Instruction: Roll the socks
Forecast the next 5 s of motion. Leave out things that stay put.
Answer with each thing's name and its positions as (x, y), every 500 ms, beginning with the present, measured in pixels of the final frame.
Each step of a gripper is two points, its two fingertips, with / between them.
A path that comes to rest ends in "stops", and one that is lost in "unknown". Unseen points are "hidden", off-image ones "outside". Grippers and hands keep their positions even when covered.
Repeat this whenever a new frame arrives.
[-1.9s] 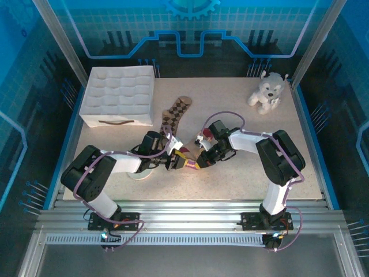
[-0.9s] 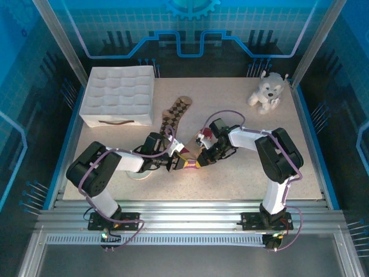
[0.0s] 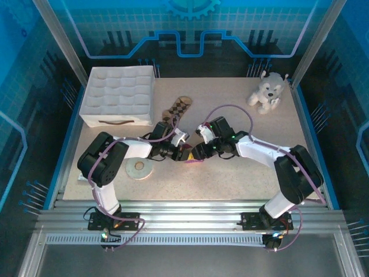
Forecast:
robot's left gripper: (190, 156)/(190, 156) (189, 156)/(189, 156) (188, 156)/(189, 157) (183, 148)/(185, 152) (187, 154)/(188, 162) (191, 152)/(190, 161) (191, 155)/(190, 161) (191, 157)/(191, 158) (188, 159)/(188, 160) (183, 162)/(183, 163) (182, 162)/(182, 162)
robot's right gripper: (193, 154)/(199, 151) (192, 156)/(198, 153) (195, 156)/(195, 156) (194, 155)/(194, 155) (195, 155)/(195, 155) (196, 155)/(196, 155) (197, 156)/(197, 156) (199, 156)/(202, 156) (204, 157)/(209, 154) (195, 170)/(200, 160) (190, 168)/(194, 158)

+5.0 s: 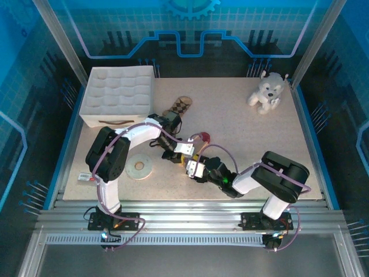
tan sock with red toe and heel: (195, 151) (193, 150) (192, 154) (189, 162) (188, 159) (187, 155) (187, 154) stops
robot's left gripper: (182, 162)/(182, 162) (181, 160)/(181, 160) (180, 152)/(180, 157) (182, 139)/(184, 142) (197, 152)/(198, 153) (193, 141)/(195, 141) (192, 140)/(194, 140) (175, 134)/(180, 134) (170, 158)/(176, 159) (173, 160)/(179, 162) (175, 160)/(180, 161)
robot's right gripper: (190, 168)/(194, 158) (192, 162)/(192, 162) (189, 167)/(189, 166) (187, 175)/(187, 175) (188, 176)/(188, 175) (186, 169)/(187, 169) (185, 168)/(186, 168) (186, 167)/(186, 167) (186, 167)/(186, 166) (185, 167)/(186, 167) (186, 165)/(191, 163)

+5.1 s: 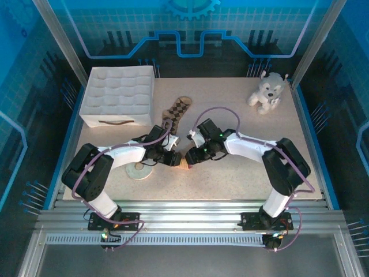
tan sock with red toe and heel: (188, 152) (188, 150) (188, 150) (191, 149) (195, 148) (198, 148) (200, 148) (201, 148) (201, 151) (198, 156) (196, 160)
robot's left gripper: (174, 160)/(179, 161) (174, 158)/(179, 159) (174, 158)/(179, 159) (176, 155)/(181, 156) (179, 144)/(183, 150) (190, 158)/(190, 167) (191, 156)/(189, 165) (192, 155)/(191, 160) (193, 158)/(193, 159) (190, 163)/(189, 164) (188, 166)/(188, 167)
robot's right gripper: (187, 161)/(193, 159) (182, 157)/(188, 154) (183, 159)/(190, 157) (189, 159)/(190, 159) (196, 158)/(196, 158) (199, 160)/(199, 160) (201, 160)/(201, 160) (201, 160)/(202, 160) (205, 154)/(209, 155) (207, 161)/(213, 157) (196, 174)/(201, 165)

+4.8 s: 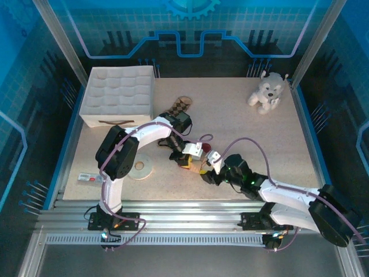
tan sock with red toe and heel: (197, 159) (195, 161) (193, 160) (193, 160) (190, 164) (190, 164) (189, 164) (187, 164) (187, 162) (188, 158) (189, 155)
robot's left gripper: (189, 165)/(189, 166) (187, 168)/(187, 168) (187, 167)/(187, 167) (188, 160)/(187, 164) (197, 145)/(197, 147) (201, 152)/(202, 153) (198, 146)/(199, 147) (196, 145)/(198, 145) (195, 144)/(197, 144) (189, 137)/(193, 138) (182, 136)/(184, 140)
robot's right gripper: (201, 170)/(207, 163) (194, 174)/(198, 164) (193, 170)/(194, 168) (194, 169)/(194, 168) (191, 175)/(192, 174) (194, 173)/(194, 173) (193, 174)/(193, 173) (192, 180)/(192, 179) (192, 173)/(192, 173) (193, 167)/(193, 167) (194, 163)/(194, 162)

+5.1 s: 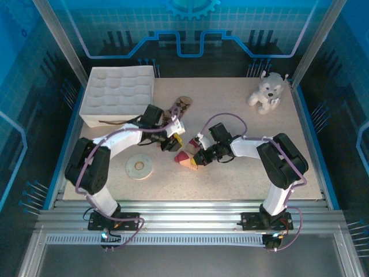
tan sock with red toe and heel: (190, 154) (190, 154) (190, 154) (191, 154) (194, 155) (197, 155) (200, 158) (204, 163) (205, 166) (204, 163) (202, 162)
robot's left gripper: (181, 141)/(183, 146) (187, 157)/(186, 165) (187, 155)/(185, 163) (186, 156)/(184, 165) (188, 158)/(188, 158) (190, 161)/(190, 161) (193, 165)/(193, 165) (196, 169)/(196, 169) (198, 171)/(198, 171) (201, 166)/(201, 166) (202, 166)/(202, 166)
robot's right gripper: (194, 162)/(194, 162) (194, 161)/(194, 161) (194, 161)/(195, 161) (194, 161)/(195, 161) (196, 159)/(196, 159) (205, 150)/(211, 149) (208, 153)/(213, 153) (216, 152)/(221, 151) (217, 161)/(222, 157) (215, 164)/(220, 156) (210, 176)/(211, 166)

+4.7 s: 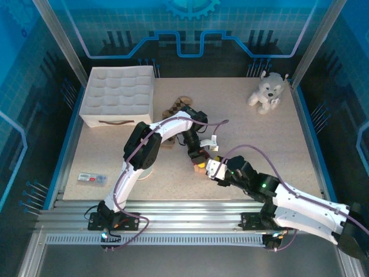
robot's left gripper: (202, 166)/(202, 166) (202, 166)/(202, 166) (201, 164)/(201, 164) (199, 163)/(200, 164) (191, 146)/(192, 150) (187, 152)/(189, 160) (190, 151)/(192, 162) (192, 154)/(193, 166) (196, 158)/(195, 171) (201, 156)/(198, 168) (200, 157)/(196, 168)
robot's right gripper: (211, 170)/(215, 160) (209, 176)/(209, 166) (207, 170)/(206, 162) (206, 166)/(206, 166) (205, 169)/(205, 169) (204, 168)/(204, 168) (204, 168)/(204, 168) (203, 167)/(203, 167) stops

